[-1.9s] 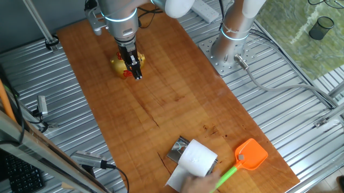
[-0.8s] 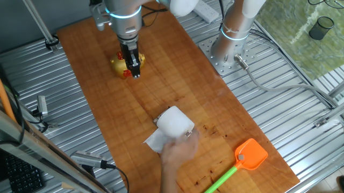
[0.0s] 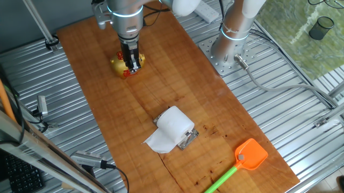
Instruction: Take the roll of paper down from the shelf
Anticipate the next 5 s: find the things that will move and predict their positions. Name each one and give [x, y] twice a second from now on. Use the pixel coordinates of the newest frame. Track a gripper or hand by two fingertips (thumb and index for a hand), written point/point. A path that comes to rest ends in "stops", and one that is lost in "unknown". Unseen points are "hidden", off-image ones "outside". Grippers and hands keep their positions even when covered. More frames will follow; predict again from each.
gripper: [133, 74]/[132, 71] [133, 72]/[133, 72] [133, 72]/[133, 72] [133, 72]/[133, 72] [133, 72]/[133, 72] [133, 72]/[133, 72] [133, 72]/[133, 72] [133, 72]/[133, 72] [132, 70]/[132, 70] [131, 76]/[131, 76] [130, 83]/[130, 83]

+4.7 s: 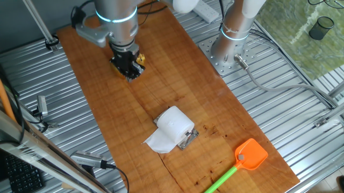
gripper: [131, 80]/[131, 80] [130, 84]/[130, 84] [130, 84]/[130, 84] [130, 84]/[130, 84] [130, 84]/[130, 84] [130, 84]/[130, 84] [131, 84]/[131, 84] [140, 86]/[140, 86] [162, 101]/[162, 101] [177, 118]/[177, 118] [187, 123]/[187, 123]

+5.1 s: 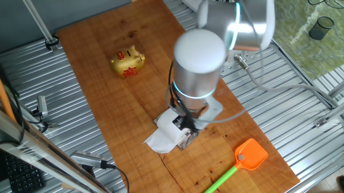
gripper: [188, 123]/[188, 123] [193, 120]/[190, 123] [198, 114]/[186, 127] [198, 111]/[181, 129] [193, 113]/[176, 131] [188, 113]/[172, 130] [185, 112]/[169, 129] stops

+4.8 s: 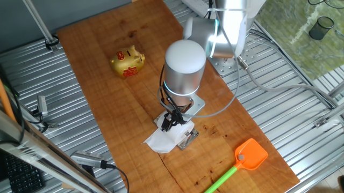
black mesh pen cup: [321, 28] [321, 28] [321, 28] [324, 24] [326, 21] stops
human hand on the right: outside outside [331, 25]/[332, 29] [333, 21]/[332, 26] [335, 18]/[333, 24] outside outside outside outside outside outside

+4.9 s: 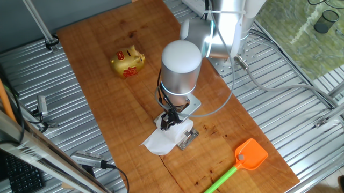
white paper roll: [174, 124] [174, 123] [173, 123] [171, 122] [170, 120] [169, 119] [168, 118] [166, 116] [165, 115] [163, 113] [162, 111]
gripper: [181, 116]/[168, 128] [180, 115]/[168, 128] [179, 114]/[166, 127] [177, 113]/[165, 126] [176, 112]/[164, 125] [175, 110]/[163, 123] [173, 109]/[161, 122] [171, 107]/[159, 119] [170, 106]/[158, 119] [170, 104]/[157, 117] [168, 102]/[155, 114]

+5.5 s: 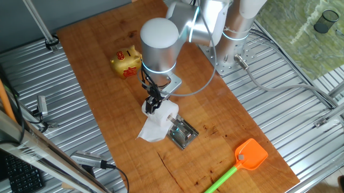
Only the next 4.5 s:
white paper roll: [160, 110] [159, 109] [158, 107] [157, 104] stops
gripper: [166, 100]/[153, 112] [165, 99]/[152, 111] [163, 96]/[151, 108] [163, 94]/[151, 106] [164, 91]/[151, 102] [163, 91]/[151, 103] [163, 91]/[151, 103] [163, 92]/[152, 103] [163, 92]/[152, 104] [164, 94]/[153, 106]

